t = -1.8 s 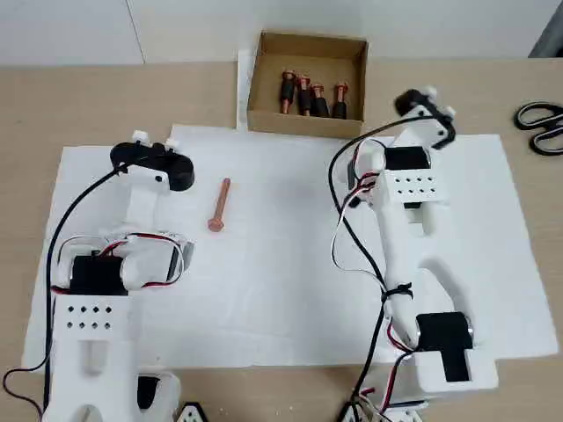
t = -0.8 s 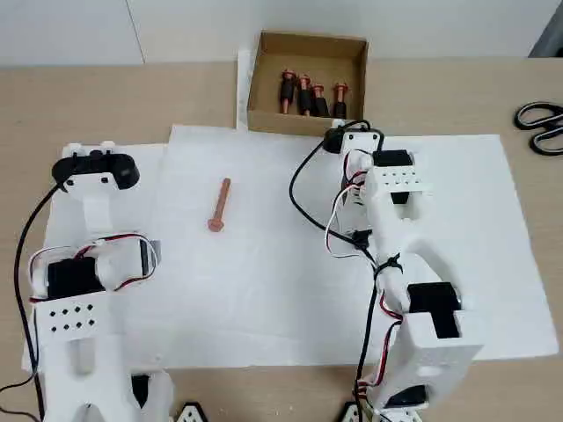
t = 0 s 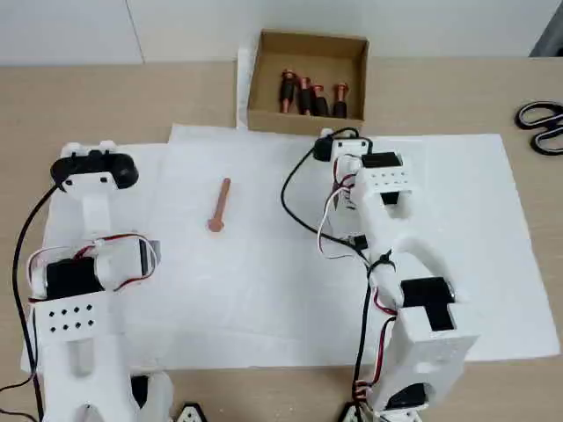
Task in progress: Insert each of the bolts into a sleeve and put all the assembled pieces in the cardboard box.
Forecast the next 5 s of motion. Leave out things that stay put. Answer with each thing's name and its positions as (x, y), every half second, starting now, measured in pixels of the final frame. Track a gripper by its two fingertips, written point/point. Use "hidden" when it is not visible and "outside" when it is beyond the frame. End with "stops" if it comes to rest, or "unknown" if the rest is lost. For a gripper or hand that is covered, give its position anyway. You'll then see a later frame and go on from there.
copper bolt: (220, 205) (217, 204) (217, 204) (217, 203) (218, 197) (223, 188) (217, 178) (215, 213) (225, 222) stops
black sleeve: (357, 234) (361, 232) (376, 221) (382, 216) (382, 216) (382, 216) (397, 218) (401, 218) stops
left gripper: (121, 253)/(156, 248) (123, 256)/(158, 251) (150, 221)/(183, 222) (186, 205)/(217, 210) (200, 201)/(225, 206) (214, 193)/(229, 197) (202, 178)/(208, 188) (202, 208)/(203, 219) (213, 216)/(212, 228) (214, 204)/(215, 218) (201, 184)/(220, 194)
right gripper: (348, 233)/(366, 229) (353, 230)/(369, 228) (368, 218)/(384, 216) (374, 213)/(390, 212) (374, 213)/(390, 212) (374, 213)/(390, 212) (389, 214)/(405, 214) (393, 215)/(409, 215) stops

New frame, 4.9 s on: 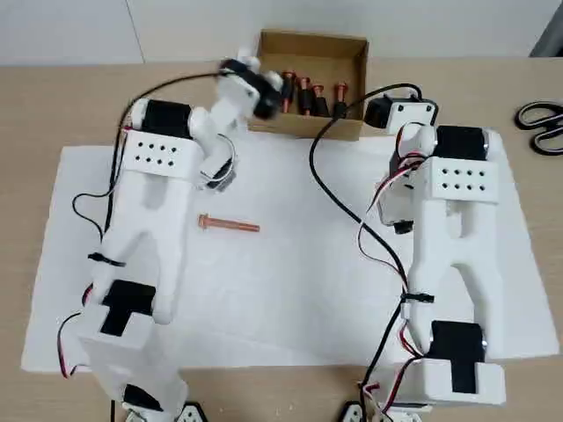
copper bolt: (229, 224) (229, 224) (229, 224) (229, 226) (230, 228) (222, 226) (214, 225) (210, 230) (212, 238) (209, 238) (203, 235)
left gripper: (202, 178)/(221, 191) (198, 208)/(219, 205) (202, 226)/(221, 214) (211, 231)/(222, 219) (215, 232)/(222, 221) (211, 222)/(221, 215) (207, 214)/(219, 213) (206, 218)/(218, 220) (208, 225)/(220, 228) (205, 223)/(217, 226) (200, 220)/(212, 222)

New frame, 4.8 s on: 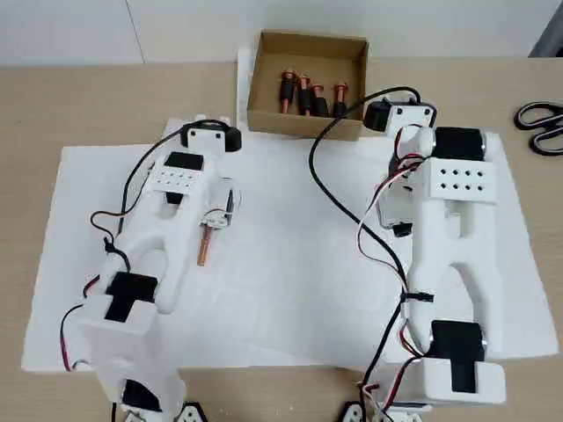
copper bolt: (207, 237) (198, 232) (189, 227) (185, 209) (223, 165) (262, 160) (291, 175) (296, 178) (301, 186) (306, 205) (309, 226)
black sleeve: (402, 222) (404, 214) (406, 207) hidden (350, 236) (339, 237) (320, 237) (313, 239) stops
left gripper: (203, 222)/(216, 225) (194, 216)/(207, 219) (185, 210)/(198, 212) (181, 184)/(196, 185) (216, 149)/(234, 150) (256, 147)/(275, 147) (284, 163)/(303, 164) (289, 165)/(309, 166) (293, 174)/(312, 175) (298, 194)/(317, 195) (301, 215)/(322, 218)
right gripper: (394, 218)/(410, 218) (394, 214)/(414, 212) (393, 210)/(418, 205) (386, 240)/(413, 234) (353, 235)/(378, 230) (325, 235)/(350, 228) (307, 238)/(330, 228) (301, 240)/(324, 228) stops

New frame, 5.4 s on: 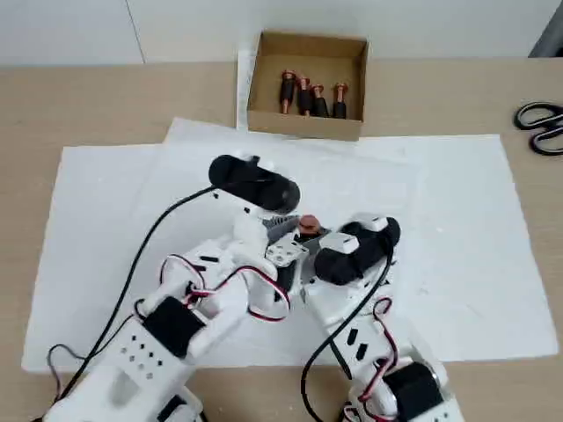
copper bolt: (310, 238) (311, 237) (349, 170) (348, 125) (337, 86) hidden hidden (331, 101) stops
black sleeve: (311, 241) (312, 240) (350, 175) (348, 129) (337, 87) hidden hidden (331, 100) stops
copper bolt with black sleeve: (340, 103) (340, 103) (340, 103) hidden hidden hidden hidden (351, 105) stops
left gripper: (297, 218)/(329, 229) (245, 159)/(296, 167) (210, 202)/(256, 203) (204, 213)/(248, 212) (204, 215)/(248, 215) (200, 210)/(244, 208) (181, 191)/(230, 188) (161, 183)/(215, 180) (160, 197)/(213, 196) (175, 209)/(223, 207) (181, 223)/(227, 221)
right gripper: (300, 240)/(323, 229) (299, 235)/(324, 227) (336, 181)/(360, 176) (337, 134)/(358, 131) (329, 89)/(346, 89) (321, 88)/(345, 88) (339, 53)/(377, 54) (370, 62)/(425, 60) (383, 171)/(440, 163) (361, 226)/(407, 219) (352, 242)/(395, 236)

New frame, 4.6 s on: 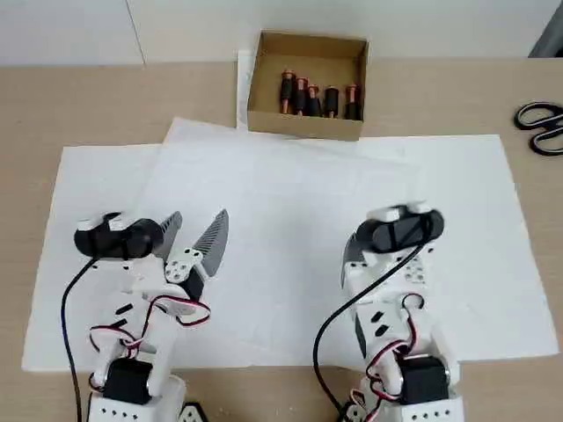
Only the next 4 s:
left gripper: (179, 211)/(225, 209) (182, 226)/(227, 224) (184, 242)/(229, 239) (186, 248)/(230, 244) stops
right gripper: (355, 234)/(398, 228) (351, 244)/(395, 238) (348, 254)/(392, 248) stops

